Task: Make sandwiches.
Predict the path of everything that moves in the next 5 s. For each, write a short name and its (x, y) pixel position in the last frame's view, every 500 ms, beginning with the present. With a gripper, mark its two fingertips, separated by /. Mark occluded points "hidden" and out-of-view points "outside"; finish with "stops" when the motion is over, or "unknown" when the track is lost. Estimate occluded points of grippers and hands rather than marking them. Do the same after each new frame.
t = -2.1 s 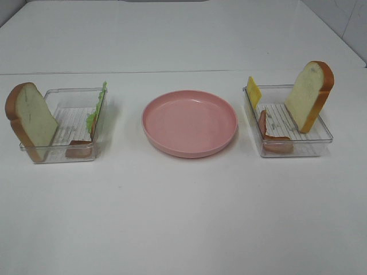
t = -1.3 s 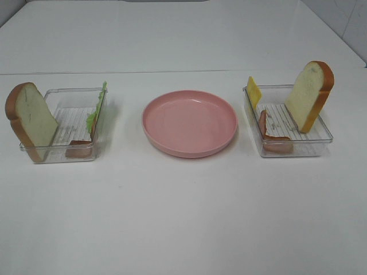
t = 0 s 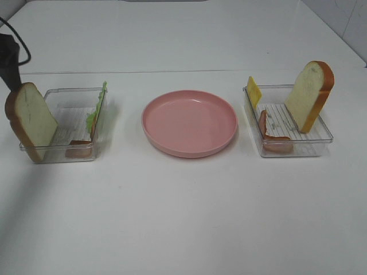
bread slice: (32, 121) (32, 121) (32, 121) (34, 121) (28, 115) (29, 40) (129, 19) (192, 78) (201, 101) (205, 113) (198, 116)
left gripper: (0, 95)/(16, 91) (0, 123)/(41, 122) (0, 123)/(40, 122) (10, 115)/(31, 119) (6, 108)/(23, 114) outside outside (172, 78)/(187, 77) (181, 100)/(195, 98) (184, 112)/(203, 108) (169, 109)/(210, 97)

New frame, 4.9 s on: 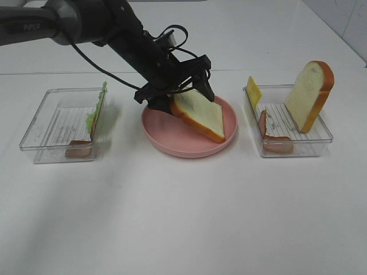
bread slice: (198, 115) (193, 119) (188, 122) stops
green lettuce leaf: (96, 109) (96, 109) (96, 109) (96, 109) (96, 109) (96, 109) (96, 109) (95, 109) (95, 93) (137, 75) (196, 72)
left gripper: (173, 114)/(213, 101) (146, 76)/(189, 69) (118, 40)/(165, 40) (65, 44)/(114, 49) (64, 83)/(108, 89) (75, 96)/(116, 99) (81, 103)/(113, 106) (93, 103)/(103, 105) (94, 87)/(97, 88) (133, 66)/(137, 67) (193, 62)/(197, 62)

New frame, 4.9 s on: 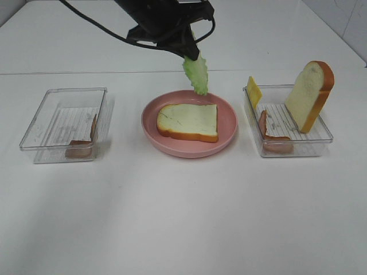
green lettuce leaf: (196, 69) (201, 90) (206, 111) (201, 112) (195, 117) (193, 118) stops
left gripper: (193, 59)/(197, 60) (197, 81)/(201, 81) (202, 103)/(206, 102) (190, 107)/(194, 105) (177, 106)/(194, 107) (153, 74)/(193, 75) (99, 56)/(154, 61) (63, 77)/(123, 81) (61, 110)/(119, 111) (63, 126)/(118, 128) (64, 132)/(114, 135)

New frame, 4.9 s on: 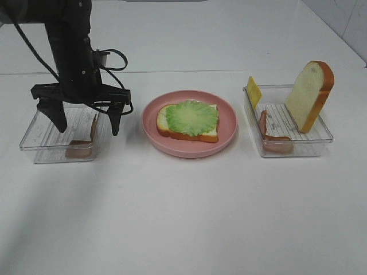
bacon strip: (83, 143) (83, 143) (83, 143) (83, 137) (87, 110) (116, 62) (182, 73) (214, 95) (219, 104) (207, 105) (198, 110)
left gripper: (63, 132)/(115, 135) (72, 133)/(106, 135) (80, 133)/(97, 135) (87, 129)/(91, 129) (83, 100)/(87, 100) (109, 47)/(114, 46) (177, 55)/(181, 53) (210, 81)/(214, 78) (212, 92)/(216, 90) (192, 90)/(203, 89) (172, 89)/(197, 89)

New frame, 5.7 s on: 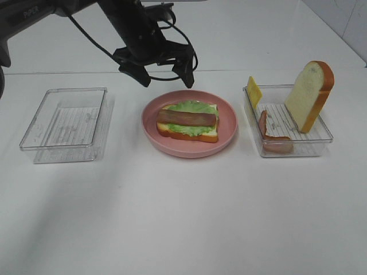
left gripper: (146, 87)/(189, 88) (69, 55)/(119, 56) (2, 27)/(57, 27) outside outside outside outside outside outside outside outside

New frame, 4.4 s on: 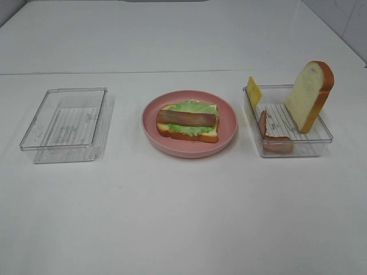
right gripper: outside outside (316, 117)/(348, 119) (260, 105)/(310, 107) (243, 118)/(288, 122) (238, 124)/(281, 128) (237, 127)/(279, 131) (245, 129)/(272, 131) (249, 129)/(269, 131) (255, 130)/(263, 130) (258, 131)/(262, 130)

